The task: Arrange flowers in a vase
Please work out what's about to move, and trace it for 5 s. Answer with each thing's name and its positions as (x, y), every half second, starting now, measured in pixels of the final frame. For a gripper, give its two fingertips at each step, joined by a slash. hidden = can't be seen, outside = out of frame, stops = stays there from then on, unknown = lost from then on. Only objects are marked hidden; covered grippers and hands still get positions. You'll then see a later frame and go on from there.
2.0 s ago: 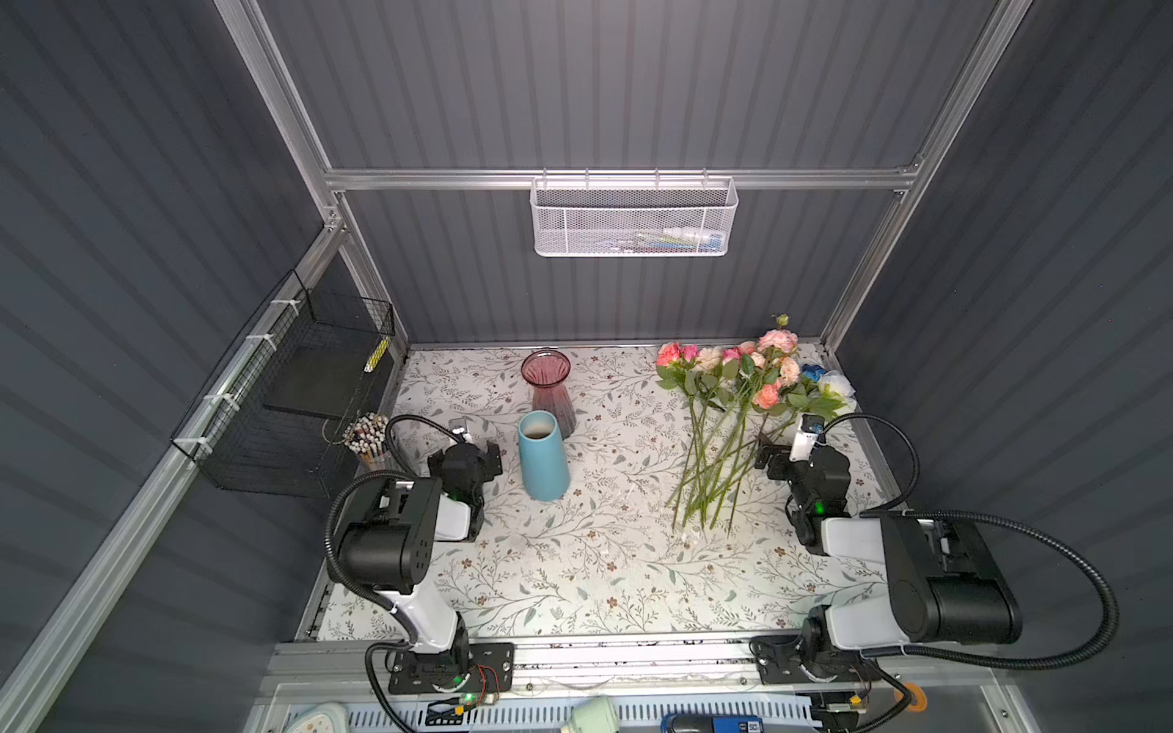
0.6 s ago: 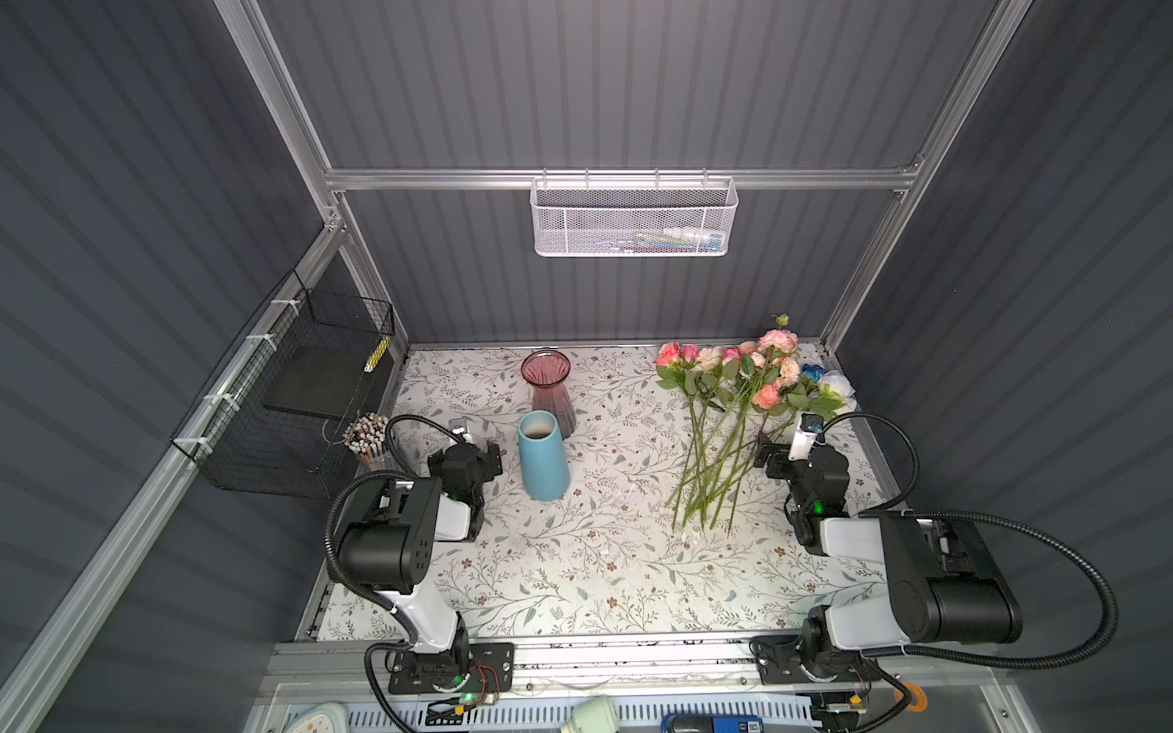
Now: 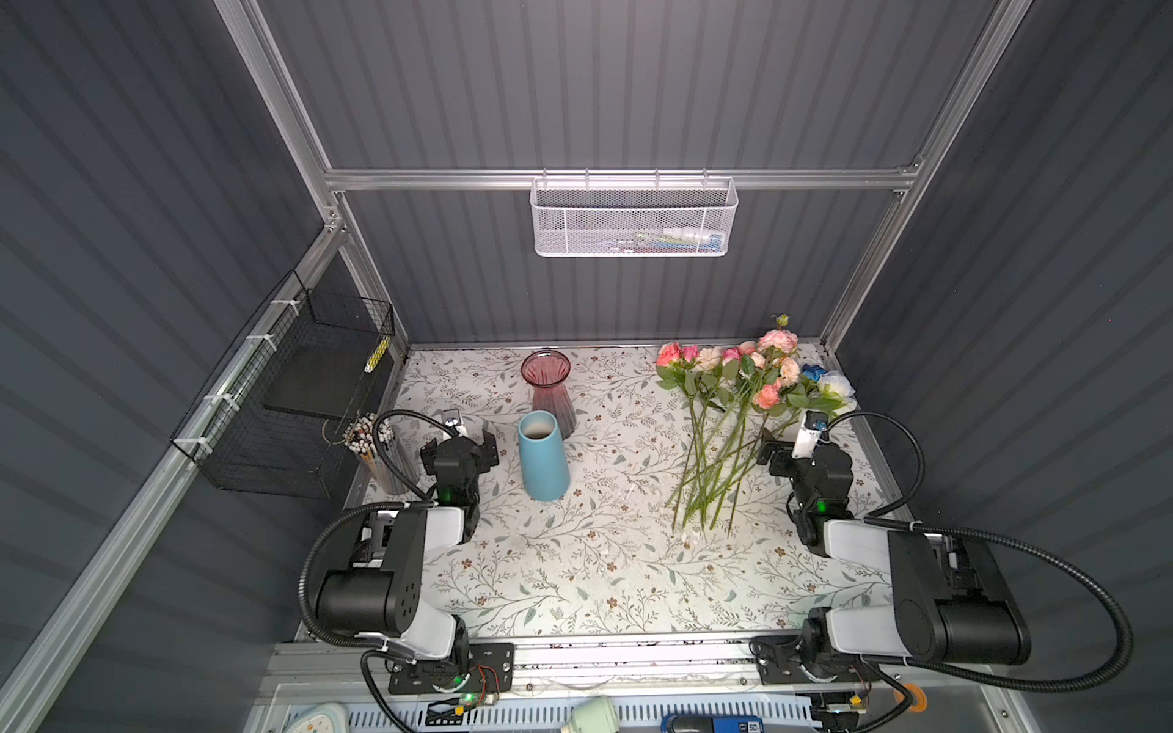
left gripper: (431, 442)/(487, 429) (429, 432)/(489, 423) (419, 404)/(483, 397) (415, 364)/(469, 352) (438, 358)/(473, 349) (464, 376)/(490, 370) (490, 398)/(510, 395) (515, 420)/(530, 420) (518, 420)/(532, 420) stops
right gripper: (764, 429)/(817, 431) (769, 412)/(824, 414) (770, 397)/(823, 397) (781, 388)/(820, 378) (784, 403)/(805, 380) (773, 413)/(789, 389) (760, 421)/(775, 399) (746, 429)/(761, 409) stops

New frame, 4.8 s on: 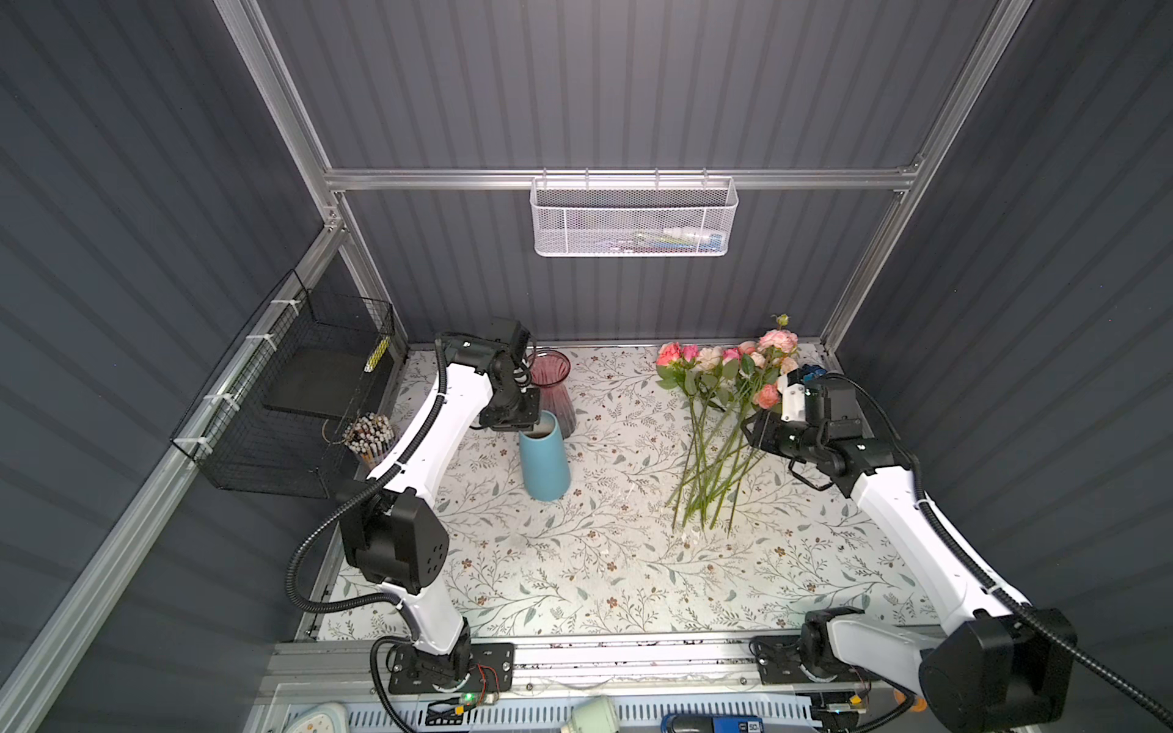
blue ceramic vase: (543, 456) (542, 456) (541, 456) (543, 456) (559, 462) (600, 464) (624, 466) stops
left gripper: (520, 429)/(537, 429) (520, 429)/(535, 429) (519, 429)/(533, 429) (519, 429)/(530, 429) (522, 436)/(535, 434) (582, 445)/(592, 440) (618, 451)/(628, 443) (618, 448)/(632, 443) (604, 435)/(624, 436) (568, 435)/(583, 448) (544, 461)/(553, 489)
right gripper: (742, 429)/(759, 409) (742, 429)/(759, 409) (742, 429)/(759, 409) (742, 429)/(759, 409) (744, 427)/(761, 409) (745, 426)/(762, 409) (746, 425)/(762, 409) (746, 425)/(762, 409) (743, 424)/(760, 407) (723, 420)/(739, 404) (694, 413)/(711, 404)

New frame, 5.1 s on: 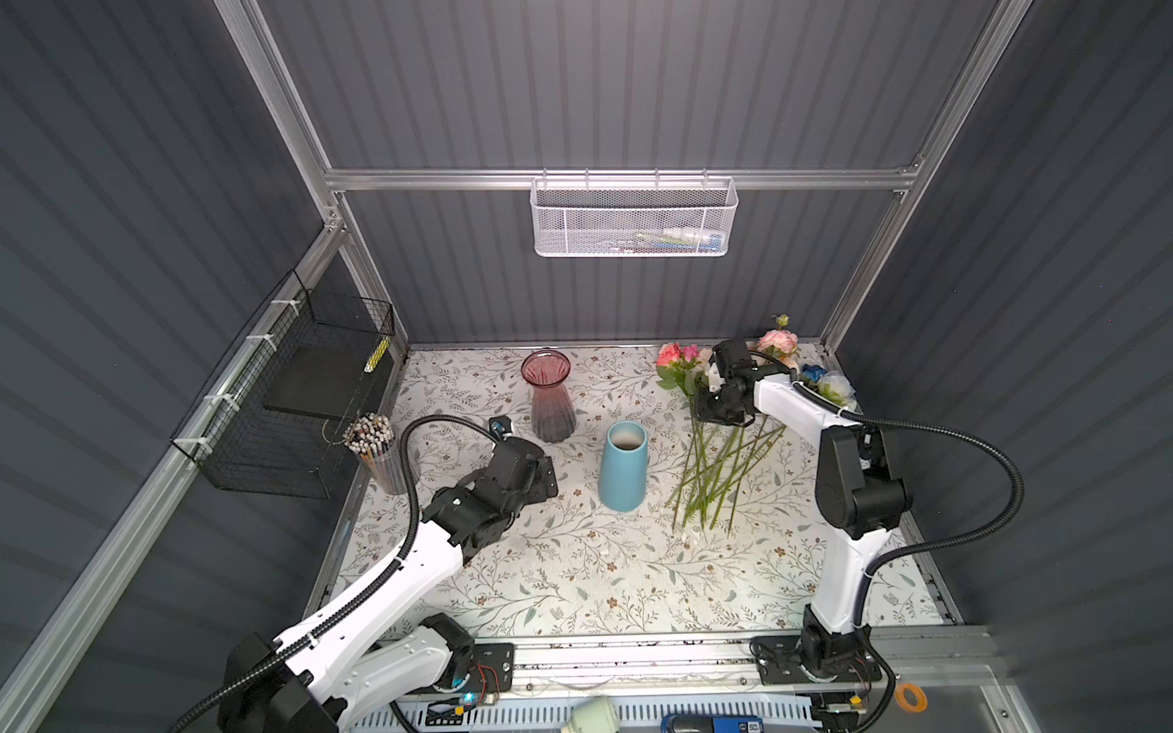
pink rose with slender stem: (697, 420) (697, 420) (697, 420) (697, 420) (698, 407) (704, 395) (714, 352) (725, 265) (675, 261) (627, 339) (619, 361)
left gripper: (546, 464)/(555, 493) (562, 465)/(571, 495) (566, 465)/(574, 495) (568, 462)/(575, 493) (569, 459)/(577, 490) (570, 455)/(576, 487) (564, 455)/(571, 488) (560, 467)/(566, 501) (573, 475)/(576, 505) (578, 476)/(580, 506) (582, 472)/(584, 503)
right gripper: (691, 412)/(709, 405) (687, 407)/(708, 403) (684, 405)/(706, 401) (687, 405)/(697, 403) (691, 395)/(699, 392) (701, 389)/(708, 386) (707, 363)/(713, 358) (706, 297)/(713, 292) (660, 289)/(667, 284) (621, 355)/(627, 350) (620, 382)/(631, 374)

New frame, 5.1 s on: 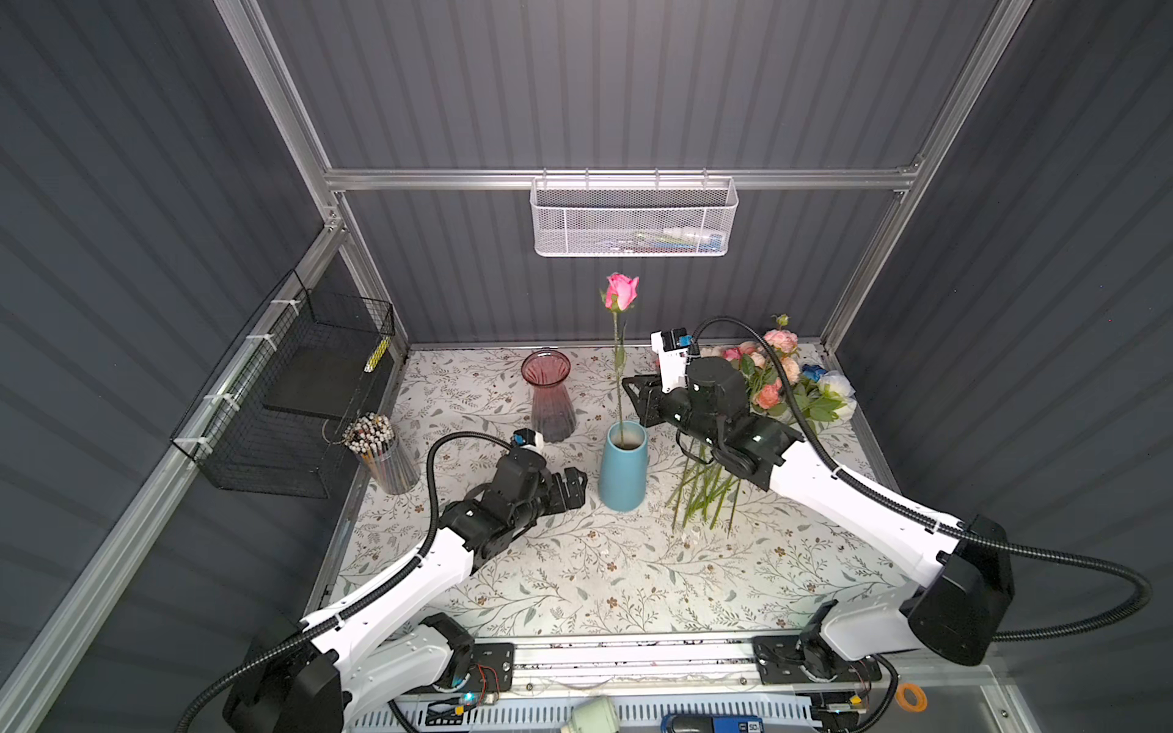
pink rose with broad leaves: (711, 420) (711, 420) (711, 420) (711, 420) (711, 420) (711, 420) (711, 420) (711, 420) (711, 417) (711, 410) (720, 394)
right gripper: (621, 385)/(634, 376) (643, 388)/(662, 377) (678, 405)/(695, 392) (698, 416)/(717, 405) (698, 411)/(717, 403) (697, 410)/(714, 405) (699, 409)/(714, 404) (698, 409)/(712, 404) (697, 409)/(708, 404) (703, 406)/(711, 402) (713, 393)/(720, 388)

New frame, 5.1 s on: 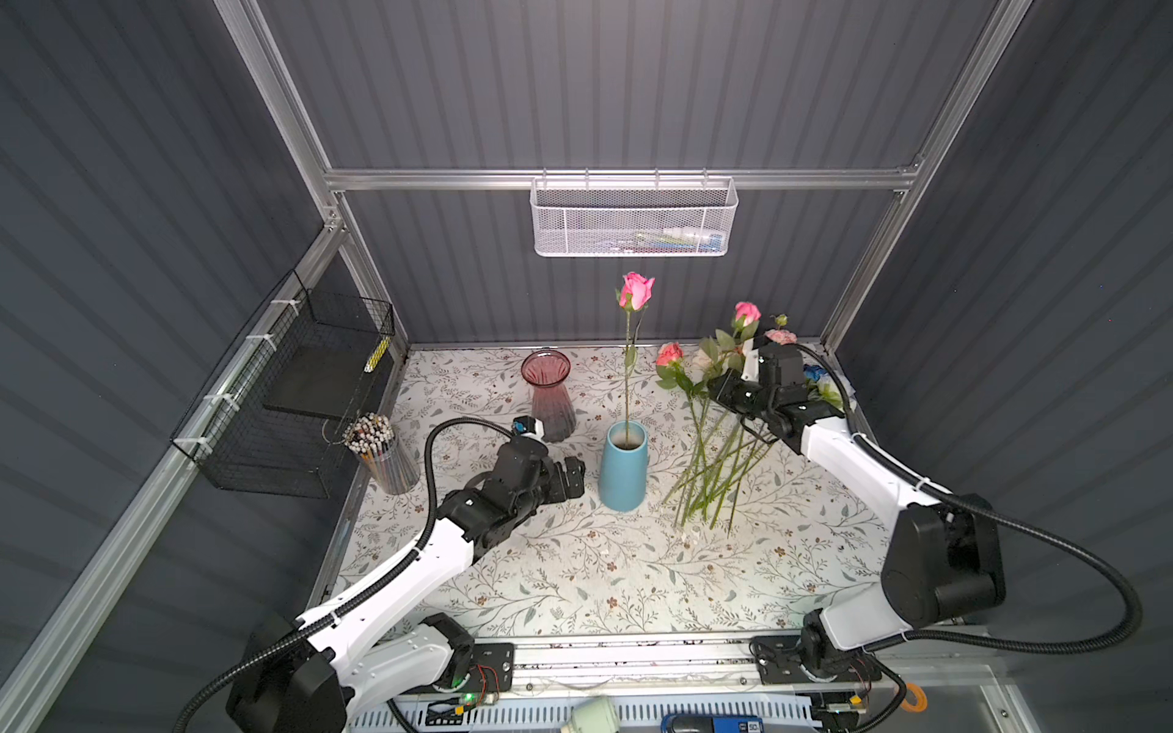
pink rose with broad leaves: (722, 390) (735, 328) (728, 245) (679, 273) (660, 340) (656, 367) (664, 370) stops
left gripper: (581, 460)/(583, 495) (561, 459)/(566, 493) (557, 465)/(563, 500) (557, 464)/(563, 498) (558, 464)/(564, 498) (564, 465)/(569, 498) (569, 462)/(572, 496) (571, 456)/(575, 490) (574, 451)/(578, 486) (585, 461)/(585, 494) (594, 469)/(592, 502)
right gripper: (715, 390)/(722, 385) (716, 340)/(723, 334) (706, 276)/(714, 270) (664, 292)/(671, 287) (644, 354)/(652, 348) (635, 379)/(646, 371) (648, 387)/(667, 377) (671, 405)/(693, 395) (694, 422)/(718, 413) (714, 432)/(732, 416) (702, 403)/(718, 393)

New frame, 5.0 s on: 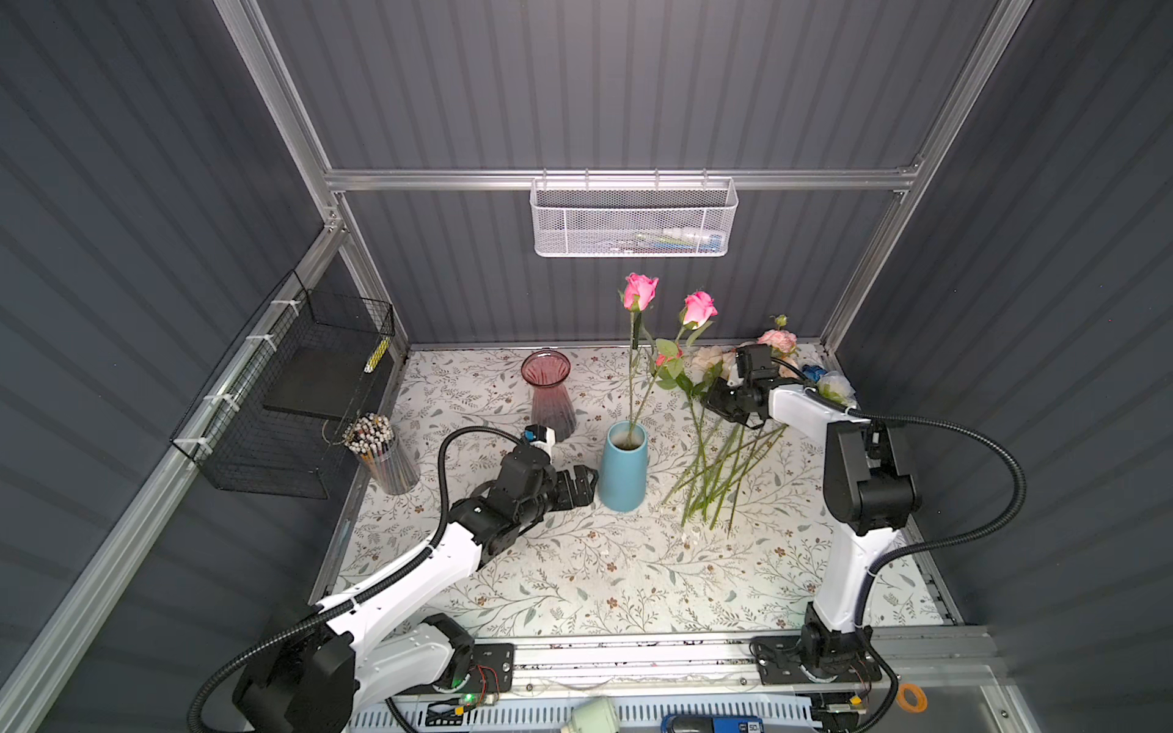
cream rose: (709, 418) (709, 418) (710, 417) (717, 403) (741, 371) (752, 342) (719, 311) (687, 281) (657, 288) (641, 347) (646, 358)
left gripper: (594, 469)/(592, 502) (593, 469)/(592, 502) (591, 470)/(591, 503) (590, 468)/(588, 501) (580, 458)/(580, 494) (565, 453)/(568, 491) (571, 460)/(571, 496) (577, 466)/(575, 501) (582, 471)/(579, 504) (587, 468)/(583, 501) (592, 460)/(589, 493)
right gripper: (702, 403)/(718, 392) (700, 404)/(716, 397) (702, 400)/(712, 395) (711, 392)/(718, 386) (731, 376)/(739, 371) (739, 362)/(746, 356) (706, 336)/(714, 330) (674, 310)/(681, 305) (645, 320)/(652, 315) (630, 378)/(640, 372) (635, 391)/(653, 382)

